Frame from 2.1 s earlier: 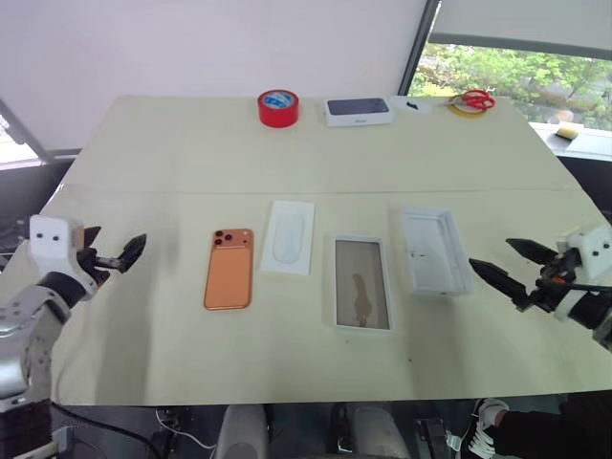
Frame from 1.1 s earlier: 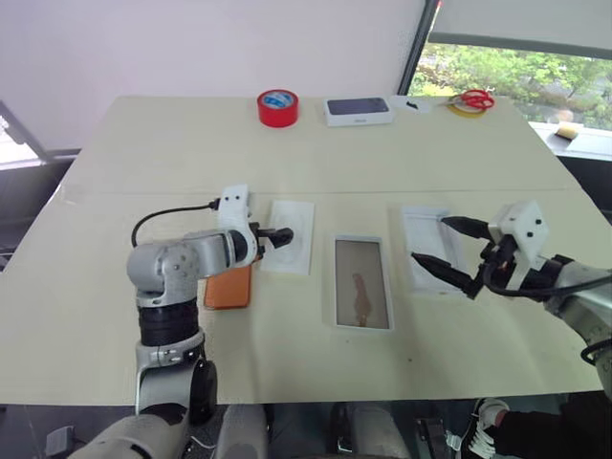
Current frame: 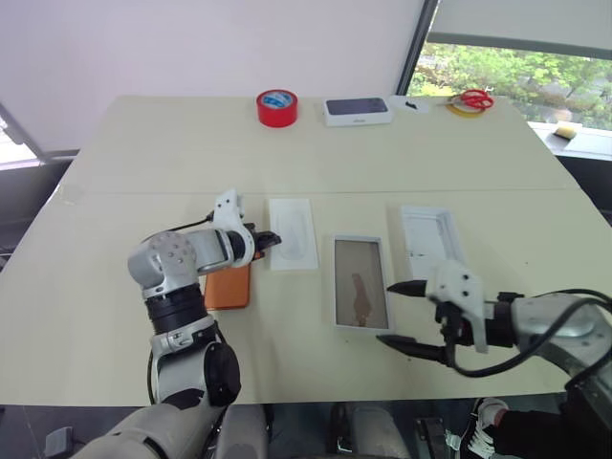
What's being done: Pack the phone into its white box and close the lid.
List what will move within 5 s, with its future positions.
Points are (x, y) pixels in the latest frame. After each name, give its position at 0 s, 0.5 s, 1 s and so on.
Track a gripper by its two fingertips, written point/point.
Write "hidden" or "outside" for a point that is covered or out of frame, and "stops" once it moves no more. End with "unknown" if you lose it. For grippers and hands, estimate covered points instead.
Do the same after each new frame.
white insert tray: (293, 233) (274, 216) (253, 195) (282, 202) (304, 232) (303, 241) (298, 244) (300, 245) (303, 247) stops
white box base: (361, 283) (342, 271) (318, 255) (306, 249) stops
left gripper: (281, 239)/(277, 238) (261, 222)/(258, 222) (239, 202)/(237, 205) (266, 207)/(264, 214) (289, 235)/(291, 246) (297, 240)/(291, 249) (296, 242)/(274, 240) (269, 249)/(243, 234) (246, 261)/(217, 234) stops
right gripper: (376, 337)/(386, 289) (348, 327)/(355, 288) (318, 304)/(326, 277) (321, 291)/(327, 255) (359, 271)/(372, 235) (357, 270)/(372, 234) (347, 261)/(359, 231) (327, 239)/(331, 223) (305, 225)/(304, 220) (305, 242)/(304, 237) (304, 260)/(303, 255)

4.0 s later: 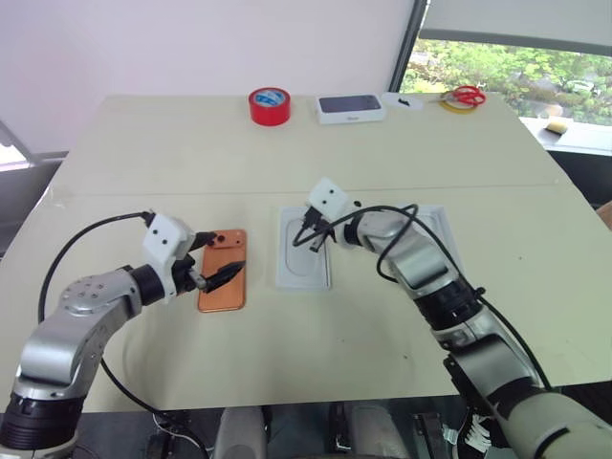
white insert tray: (303, 247) (304, 247) (305, 247) (306, 250) (310, 256) (311, 256) (317, 256) stops
white box base: (304, 250) (304, 250) (305, 250) (306, 252) (310, 258) (311, 258) (317, 258) stops
orange phone: (223, 271) (223, 271) (223, 271) (222, 271) (221, 271) (225, 270) (239, 268) (248, 265) (246, 264) (247, 264) (274, 261)
left gripper: (246, 261)/(217, 234) (244, 260)/(216, 234) (242, 259)/(214, 234) (234, 259)/(204, 237) (218, 255)/(189, 247) (225, 263)/(205, 269) (251, 264)/(229, 271) (263, 262)/(240, 270) (261, 267)/(243, 272) (251, 262)/(245, 268) (278, 258)/(271, 265)
right gripper: (305, 225)/(304, 220) (305, 243)/(304, 238) (304, 261)/(303, 256) (302, 268)/(301, 264) (279, 248)/(279, 244) (262, 268)/(262, 263) (263, 271)/(263, 267) (268, 271)/(268, 267) (266, 273)/(266, 268) (271, 271)/(271, 266) (313, 260)/(314, 256)

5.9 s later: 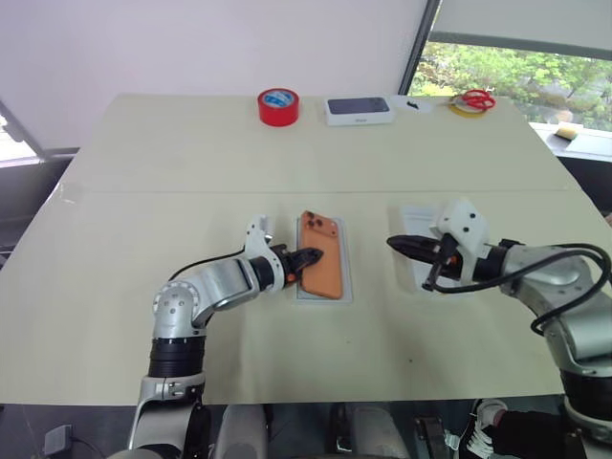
white insert tray: (322, 258) (322, 258) (321, 258) (323, 258) (351, 264) (397, 282) (405, 289) stops
white box base: (322, 260) (322, 260) (321, 260) (323, 260) (351, 265) (397, 284) (405, 291) stops
orange phone: (320, 255) (321, 257) (321, 258) (323, 258) (351, 263) (397, 283) (405, 289) stops
white box lid with orange phone picture: (435, 251) (435, 251) (434, 250) (435, 250) (444, 253) (458, 250) (457, 249) (454, 249) (449, 251) stops
left gripper: (323, 252)/(317, 259) (312, 247)/(308, 253) (279, 241)/(276, 245) (291, 254)/(289, 257) (325, 258)/(323, 261) (367, 280)/(364, 282) (357, 276)/(354, 279) (333, 268)/(331, 270) (325, 275)/(322, 278) (325, 279)/(322, 282) (328, 280)/(325, 283)
right gripper: (387, 242)/(388, 239) (386, 240)/(387, 236) (377, 241)/(378, 239) (356, 256)/(356, 252) (378, 267)/(379, 262) (424, 284)/(424, 279) (438, 287)/(446, 275) (441, 264)/(454, 253) (426, 256)/(439, 248) stops

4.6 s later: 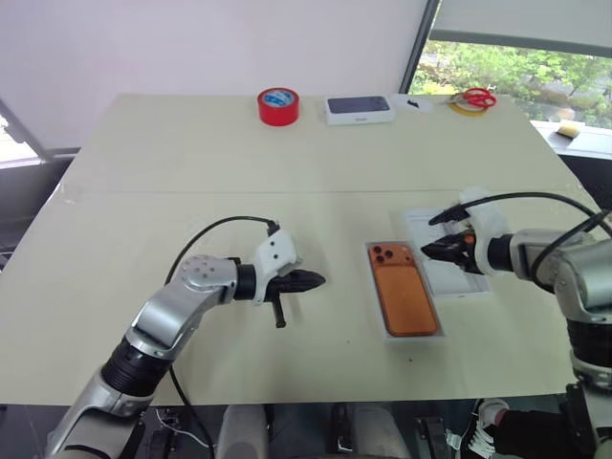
white box lid with orange phone picture: (446, 251) (448, 250) (449, 248) (453, 249) (458, 207) (401, 191) (332, 264) (361, 273) (385, 281) (389, 281) (398, 280)
left gripper: (325, 279)/(322, 282) (329, 281)/(326, 284) (333, 282)/(330, 285) (333, 279)/(330, 282) (318, 260)/(316, 263) (302, 242)/(299, 245) (302, 242)/(299, 245) (350, 260)/(347, 262) (370, 263)/(367, 266) (347, 266)/(344, 269) (364, 282)/(361, 285)
right gripper: (421, 249)/(433, 243) (423, 254)/(435, 249) (425, 260)/(437, 255) (417, 252)/(422, 250) (426, 209)/(429, 206) (382, 193)/(384, 190) (314, 256)/(317, 253) (358, 245)/(366, 242) (428, 247)/(442, 239) (431, 270)/(433, 263) (427, 278)/(427, 273)

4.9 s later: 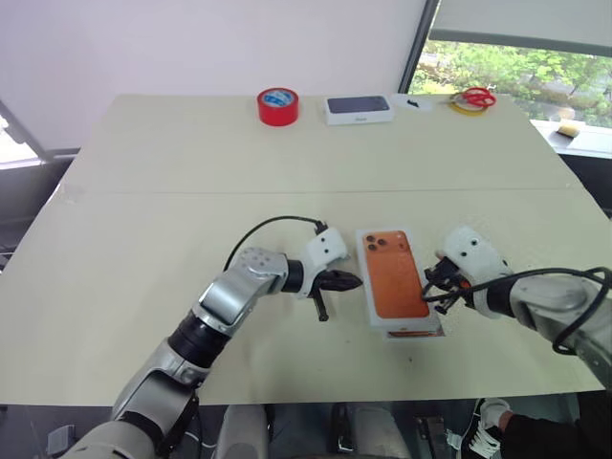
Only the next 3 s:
white box lid with orange phone picture: (396, 279) (407, 284) (408, 289) stops
left gripper: (362, 281)/(360, 284) (373, 286)/(371, 289) (378, 289)/(376, 292) (374, 281)/(371, 284) (372, 258)/(369, 261) (390, 253)/(386, 256) (313, 206)/(310, 210)
right gripper: (426, 276)/(426, 272) (436, 285)/(436, 280) (438, 289)/(438, 284) (435, 280)/(435, 275) (435, 272)/(435, 269) (422, 286)/(422, 282) (443, 242)/(445, 239)

